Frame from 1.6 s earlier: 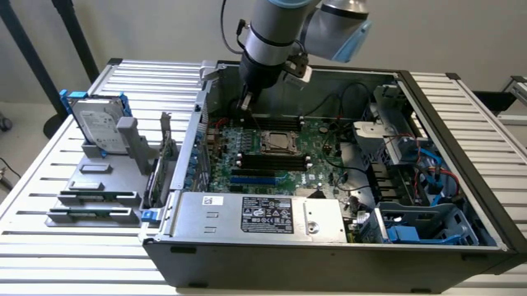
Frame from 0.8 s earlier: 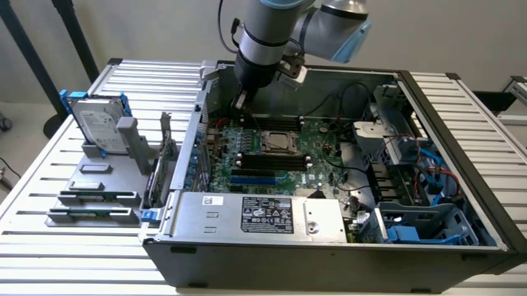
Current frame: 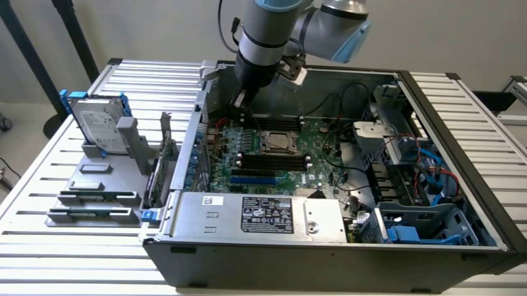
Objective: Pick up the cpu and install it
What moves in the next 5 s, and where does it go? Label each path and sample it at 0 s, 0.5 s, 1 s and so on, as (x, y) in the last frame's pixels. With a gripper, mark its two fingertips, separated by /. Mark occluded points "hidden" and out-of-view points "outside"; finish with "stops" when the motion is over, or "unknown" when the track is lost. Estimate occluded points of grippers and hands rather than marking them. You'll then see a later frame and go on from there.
metal CPU socket lever: (256, 122) (257, 122) (259, 122) (261, 122) (263, 122) (266, 122) (269, 122) stops
gripper: (244, 113)/(244, 113) (245, 112)/(245, 112) (247, 112)/(247, 112) (249, 112)/(249, 112) (253, 112)/(254, 112) (258, 112)/(258, 112) (261, 112)/(261, 112) (262, 113)/(262, 113) (263, 116)/(263, 116) (262, 119)/(262, 119) (262, 122)/(262, 122)

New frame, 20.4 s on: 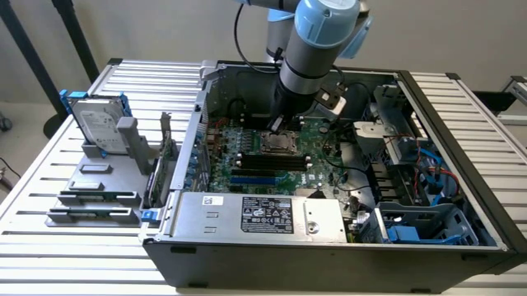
gripper: (280, 135)/(280, 135) (279, 136)/(279, 136) (277, 137)/(277, 137) (275, 138)/(275, 138) (273, 140)/(273, 139) (270, 141)/(270, 141) (268, 142)/(268, 142) (265, 144)/(266, 143) (264, 144)/(264, 144) stops

